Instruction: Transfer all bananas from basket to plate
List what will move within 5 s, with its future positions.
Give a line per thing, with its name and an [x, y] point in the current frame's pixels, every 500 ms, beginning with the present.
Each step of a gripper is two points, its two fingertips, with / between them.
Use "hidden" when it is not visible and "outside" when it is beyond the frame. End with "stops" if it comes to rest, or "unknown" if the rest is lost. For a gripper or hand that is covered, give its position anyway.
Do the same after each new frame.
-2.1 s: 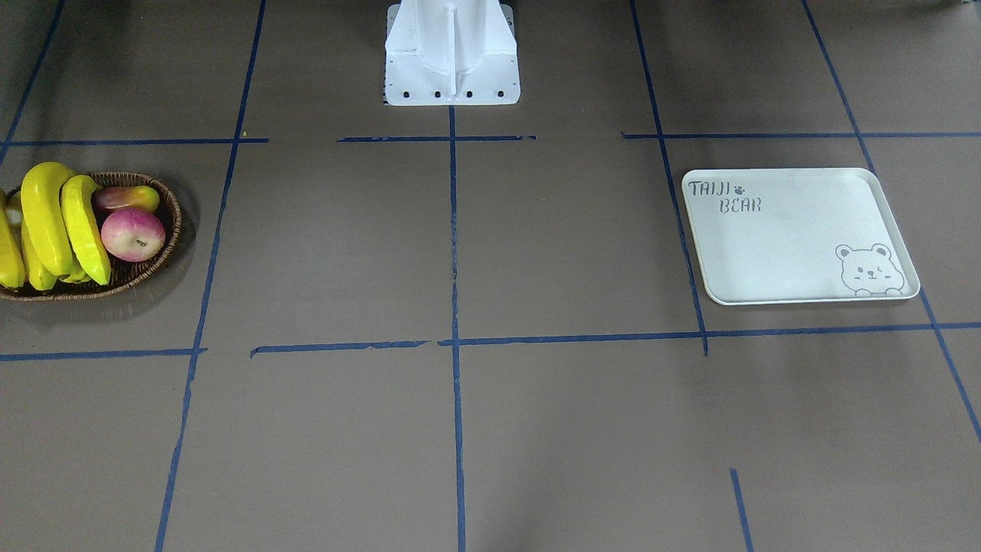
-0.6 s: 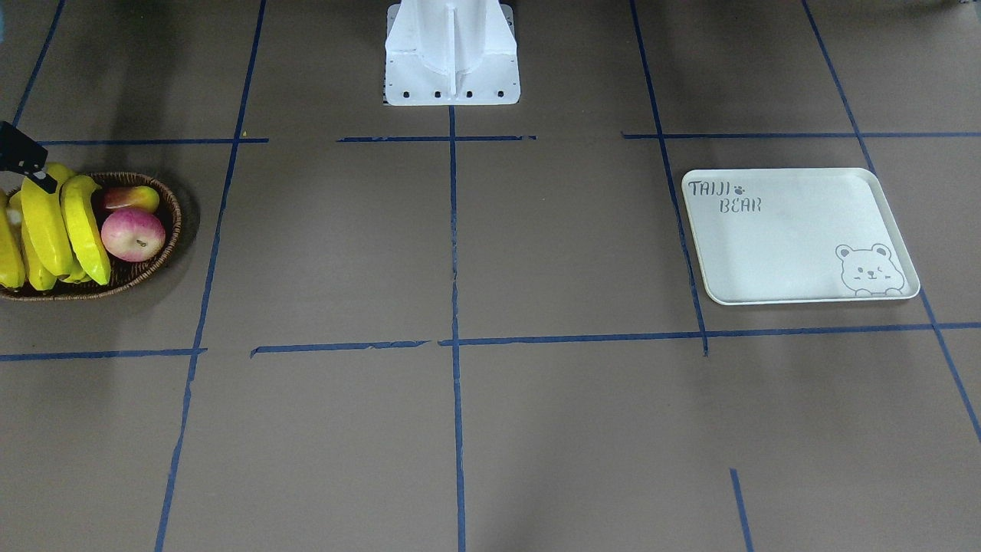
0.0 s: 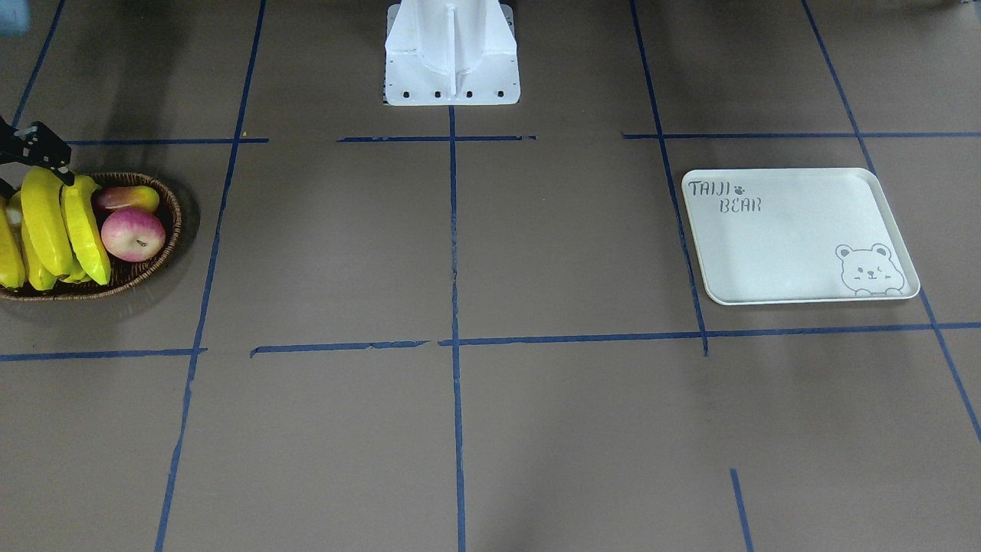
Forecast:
yellow banana: [44, 219] [45, 221] [47, 223] [63, 229] [79, 235] [158, 240] [294, 245] [388, 233] [451, 223] [485, 219] [518, 214]
robot's left gripper: outside outside outside outside outside outside [956, 259]/[901, 253] [782, 260]/[738, 256] [656, 241]/[613, 238] [587, 229]/[543, 231] [561, 217]/[518, 221]
robot's right gripper: [71, 183]/[14, 195] [73, 186]/[30, 196] [61, 190]/[37, 195] [41, 182]/[17, 188] [71, 195]/[48, 205] [161, 204]/[140, 216] [300, 207]/[279, 218] [427, 190]/[406, 202] [503, 193]/[481, 205] [537, 185]/[515, 197] [545, 178]/[524, 190]

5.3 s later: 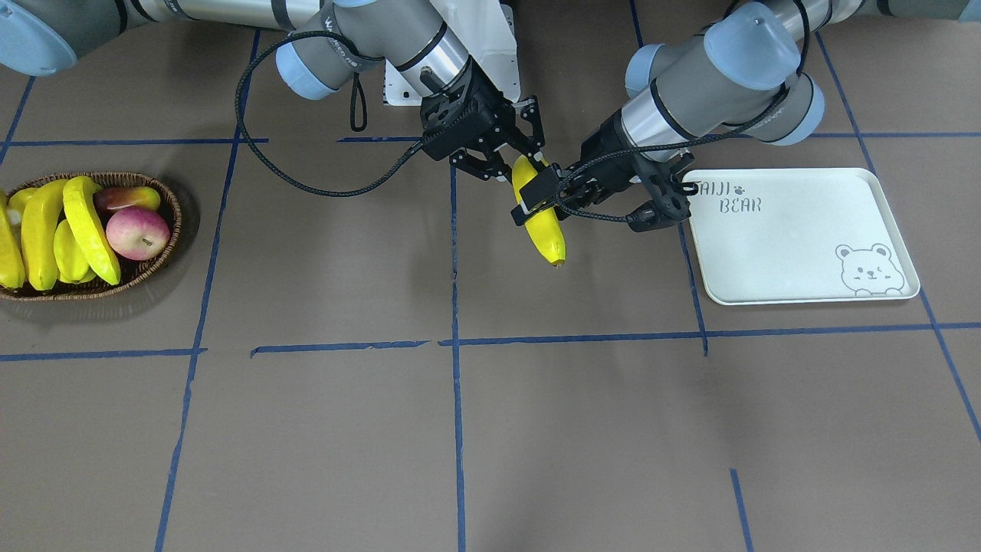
yellow banana: [540, 212] [540, 210] [542, 209] [562, 213] [637, 236] [713, 258] [832, 249] [871, 243] stops
robot's left gripper: [555, 215]/[514, 219] [539, 220]/[521, 222] [540, 221]/[523, 223] [551, 227]/[534, 229] [628, 263]/[615, 268] [755, 273]/[741, 279] [848, 261]/[834, 269] [879, 257]/[866, 266] [902, 255]/[884, 266] [937, 241]/[906, 257] [929, 235]/[898, 245]
robot's right gripper: [546, 176]/[525, 189] [548, 174]/[527, 187] [556, 167]/[519, 188] [558, 154]/[505, 186] [501, 178]/[448, 203] [441, 183]/[382, 198] [366, 192]/[304, 206] [322, 196]/[259, 211] [317, 197]/[254, 212] [259, 192]/[193, 208] [95, 175]/[21, 197]

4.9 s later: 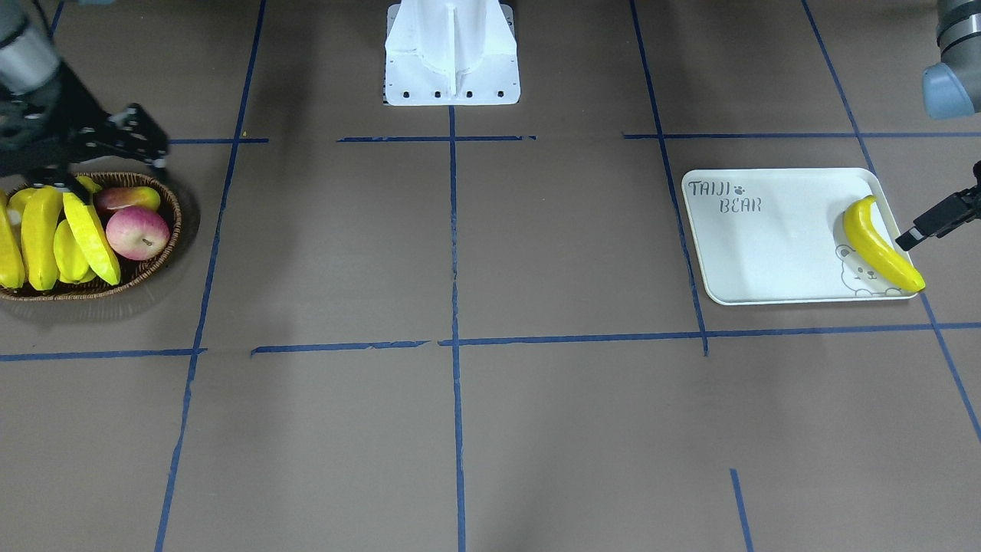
yellow banana: [6, 244] [6, 244] [6, 244] [6, 244] [6, 244] [7, 245] [8, 247] hidden hidden hidden [197, 271]
robot's left gripper: [930, 235]/[898, 246] [929, 234]/[897, 244] [928, 233]/[896, 243] [928, 233]/[897, 244] [929, 233]/[897, 244] [929, 233]/[897, 244] [929, 233]/[898, 244] [928, 234]/[896, 245] [926, 235]/[893, 245] [923, 237]/[890, 246] [912, 243]/[878, 249]
robot's right gripper: [132, 179]/[60, 200] [1, 161]/outside outside [18, 185]/outside [11, 190]/outside [9, 197]/outside [5, 202]/outside outside outside [53, 232]/[21, 243] [220, 218]/[193, 227]

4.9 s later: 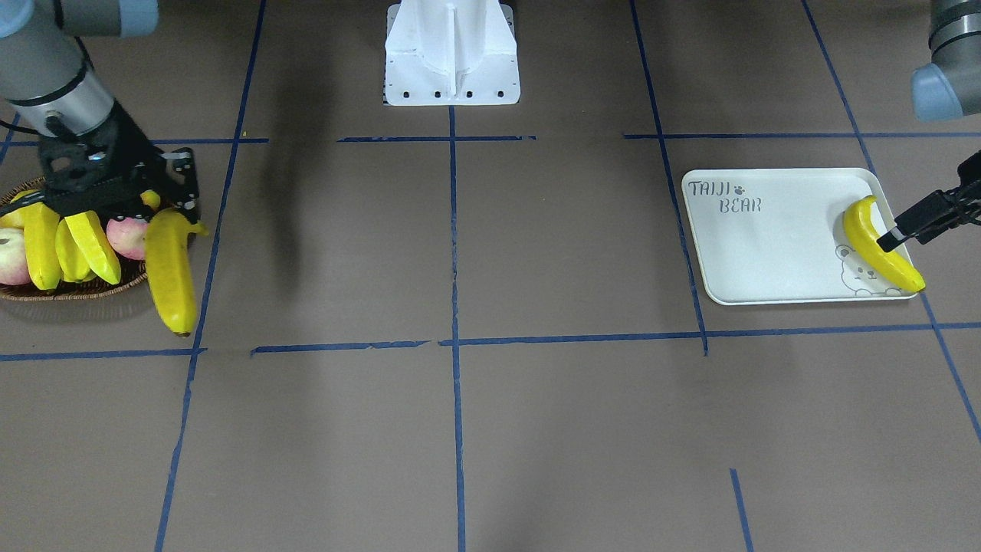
yellow banana: [170, 271] [310, 271] [422, 267] [477, 253] [532, 239] [552, 232] [555, 226] [555, 224] [556, 222] [610, 230] [701, 246]
robot's left gripper: [915, 241]/[881, 248] [860, 251]/[827, 254] [767, 253]/[734, 247] [664, 243]/[629, 234] [595, 239]/[557, 228] [557, 231]/[517, 218] [541, 234]/[519, 228] [538, 235]/[522, 231] [538, 236]/[525, 232] [561, 247]/[548, 245] [663, 281]/[653, 284]
robot's right gripper: [186, 223]/[158, 231] [341, 215]/[318, 225] [452, 221]/[430, 232] [525, 210]/[503, 221] [561, 194]/[538, 205] [573, 183]/[550, 195] [575, 180]/[552, 192] [575, 179]/[552, 191] [583, 169]/[535, 195] [554, 177]/[499, 207] [444, 225]/[389, 244]

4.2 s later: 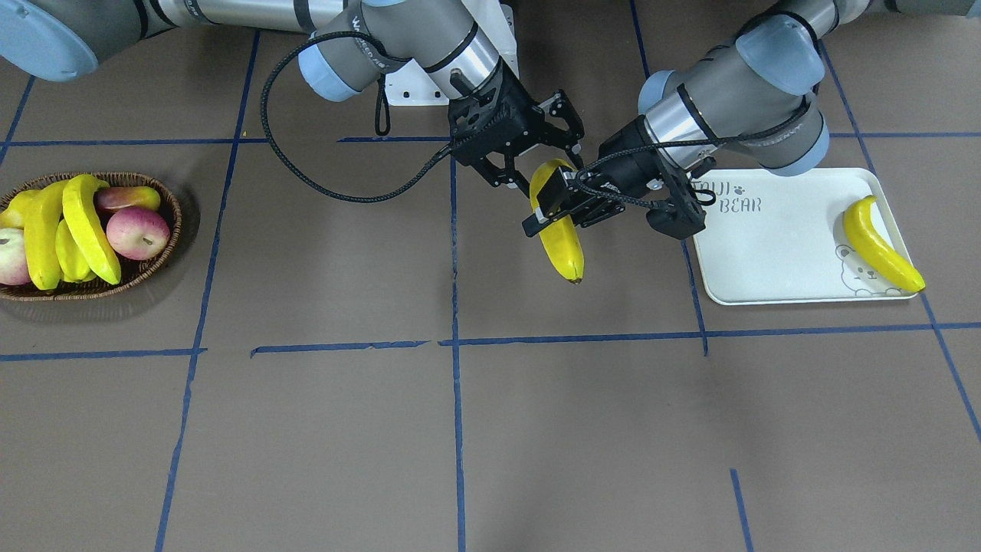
yellow banana: [556, 221] [647, 237] [738, 252] [804, 258] [843, 254] stops
robot's left gripper: [542, 238]/[528, 235] [594, 260]/[582, 260] [713, 286]/[704, 291] [802, 279]/[794, 286] [840, 271]/[832, 279] [880, 258]/[862, 273] [891, 254]/[868, 266] [839, 277]/[807, 281] [812, 278]/[777, 281] stops
robot's right gripper: [583, 164]/[527, 196] [515, 194]/[460, 220] [398, 240]/[341, 256] [307, 255]/[244, 268] [291, 253]/[227, 267] [290, 254]/[226, 268] [227, 249]/[161, 267] [115, 208]/[44, 229] [89, 189]/[23, 206] [103, 192]/[48, 207] [111, 195]/[64, 208]

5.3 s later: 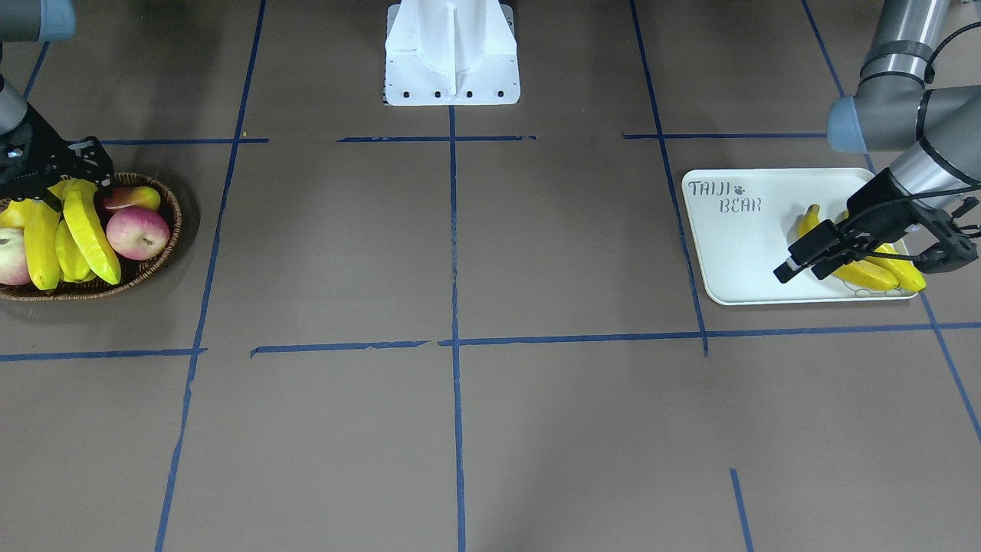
slender yellow banana: [89, 228] [89, 228] [92, 228] [103, 228] [114, 228] [151, 229] [274, 232] [396, 235] [453, 234] [483, 231] [502, 228]
robot's left gripper: [811, 277]/[776, 280] [811, 276]/[776, 279] [811, 276]/[776, 279] [811, 276]/[776, 278] [798, 274]/[762, 276] [766, 275]/[730, 274] [672, 269]/[637, 267] [583, 254]/[548, 255] [529, 233]/[491, 233] [502, 228]/[465, 227] [491, 236]/[472, 236]
robot's right gripper: [110, 195]/[63, 208] [109, 198]/[66, 210] [108, 204]/[71, 214] [102, 204]/[80, 210] [106, 189]/[83, 196] [191, 202]/[169, 210] [339, 207]/[318, 214] [432, 202]/[411, 210] [488, 210]/[469, 219] [510, 200]/[490, 209] [513, 195]/[493, 205]

